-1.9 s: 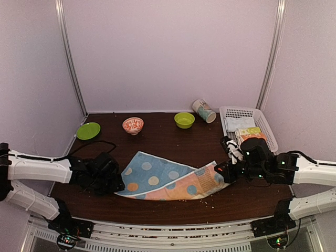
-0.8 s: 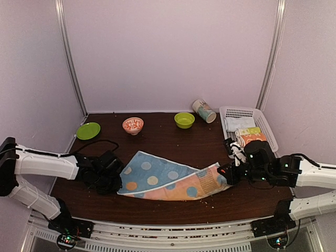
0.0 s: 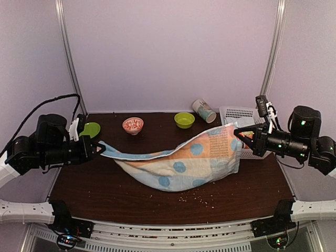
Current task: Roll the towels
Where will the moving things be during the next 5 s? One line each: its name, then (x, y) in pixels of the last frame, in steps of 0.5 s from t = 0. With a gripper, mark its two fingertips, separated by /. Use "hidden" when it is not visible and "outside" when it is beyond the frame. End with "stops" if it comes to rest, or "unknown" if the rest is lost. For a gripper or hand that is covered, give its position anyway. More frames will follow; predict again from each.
blue polka-dot towel: (184, 161) (176, 184) (176, 183) (173, 161) (176, 184) (176, 188) (173, 185) (171, 184) stops
robot's left gripper: (104, 148)/(104, 147) (121, 157)/(121, 157) (126, 157)/(127, 157) (116, 145)/(117, 145) (106, 149)/(107, 149) (123, 165)/(123, 165) (118, 158)/(130, 155) (110, 173)/(122, 171) (115, 153)/(127, 152) (115, 160)/(125, 160) (122, 159)/(124, 159)
robot's right gripper: (235, 131)/(236, 131) (224, 154)/(224, 154) (220, 157)/(220, 157) (222, 140)/(222, 140) (230, 147)/(230, 147) (221, 159)/(221, 159) (218, 156)/(219, 156) (218, 155)/(219, 155) (217, 157)/(217, 157) stops

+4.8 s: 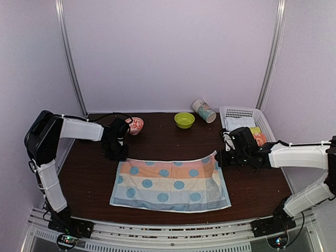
blue polka-dot towel: (171, 184) (170, 184) (171, 184) (172, 184) (174, 184) (174, 181) (171, 170) (168, 177) (169, 179) (171, 173) (174, 178)
robot's left gripper: (119, 159)/(126, 159) (122, 160)/(122, 160) (123, 156)/(124, 156) (115, 149)/(116, 149) (111, 168)/(111, 168) (118, 171)/(118, 171) (111, 137)/(111, 138) (73, 134)/(73, 134) (117, 145)/(117, 145) (118, 146)/(118, 146) (114, 162)/(114, 162)
robot's right gripper: (216, 157)/(216, 157) (216, 156)/(217, 156) (221, 158)/(221, 158) (226, 148)/(227, 148) (230, 163)/(231, 163) (229, 171)/(230, 171) (232, 152)/(232, 152) (257, 133)/(257, 133) (225, 154)/(225, 154) (225, 151)/(225, 151) (230, 160)/(231, 160)

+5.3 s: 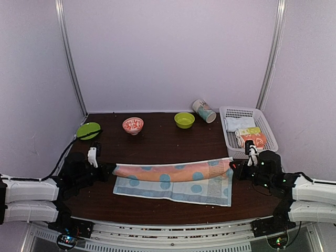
blue polka-dot towel: (175, 182) (176, 185) (176, 187) (176, 187) (176, 187) (176, 187) (176, 187) (176, 187) (173, 187) (168, 188) (168, 188)
robot's left gripper: (114, 164)/(115, 164) (118, 171)/(118, 171) (115, 172)/(116, 172) (116, 174)/(116, 174) (113, 182)/(119, 183) (105, 171)/(113, 168) (117, 175)/(121, 173) (127, 174)/(128, 174) (126, 182)/(126, 182) (114, 188)/(114, 188) (115, 187)/(115, 187)
robot's right gripper: (230, 164)/(231, 164) (226, 170)/(231, 170) (228, 172)/(236, 173) (215, 171)/(224, 171) (213, 175)/(223, 174) (214, 174)/(224, 173) (215, 171)/(225, 170) (213, 170)/(223, 170) (209, 166)/(220, 165) (202, 157)/(212, 157) (201, 165)/(211, 163)

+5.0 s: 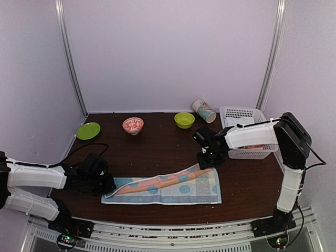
blue polka-dot towel: (168, 188) (168, 188) (168, 188) (168, 188) (170, 186) (170, 185) (166, 188) (163, 190) stops
robot's right gripper: (201, 165)/(211, 164) (201, 164)/(212, 162) (200, 159)/(211, 158) (201, 160)/(208, 159) (206, 160)/(206, 160) (207, 153)/(208, 153) (211, 170)/(211, 170) (212, 191)/(212, 190) (213, 193)/(223, 190) (210, 183)/(219, 183) (210, 182)/(217, 183)

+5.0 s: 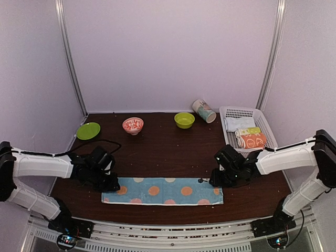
blue polka-dot towel: (163, 191) (166, 186) (166, 186) (166, 186) (166, 186) (168, 186) (171, 186) (171, 187) (163, 188) (161, 188) (160, 189)
robot's left gripper: (116, 188)/(119, 188) (121, 188)/(122, 188) (120, 178)/(126, 178) (120, 180)/(126, 179) (121, 181)/(126, 180) (121, 184)/(126, 184) (126, 182)/(130, 181) (121, 183)/(126, 182) (117, 185)/(121, 184) stops
robot's right gripper: (210, 181)/(218, 182) (212, 170)/(222, 171) (223, 172)/(233, 175) (221, 183)/(230, 186) (216, 188)/(219, 188) (228, 187)/(229, 187) (229, 165)/(229, 165) (185, 176)/(186, 176) (162, 183)/(163, 183) (152, 180)/(153, 180) (138, 191)/(151, 186)

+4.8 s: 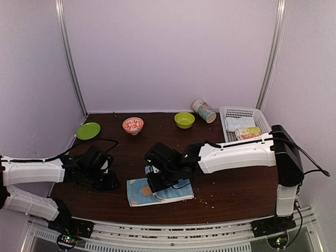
blue polka-dot towel: (161, 188) (160, 189) (160, 190) (160, 190) (160, 190) (161, 190) (161, 190) (158, 188) (154, 191) (154, 190) (156, 190)
robot's left gripper: (115, 186)/(120, 185) (112, 185)/(117, 185) (127, 183)/(136, 181) (132, 187)/(141, 184) (133, 188)/(143, 186) (137, 188)/(141, 187) (138, 186)/(138, 186) (134, 181)/(134, 181) (129, 187)/(129, 187) stops
robot's right gripper: (151, 186)/(152, 186) (148, 181)/(161, 177) (176, 183)/(188, 181) (175, 179)/(186, 177) (173, 179)/(184, 177) (173, 179)/(184, 177) (173, 179)/(184, 177) (174, 178)/(185, 177) (182, 183)/(192, 183) (179, 187)/(184, 188) (187, 183)/(187, 183)

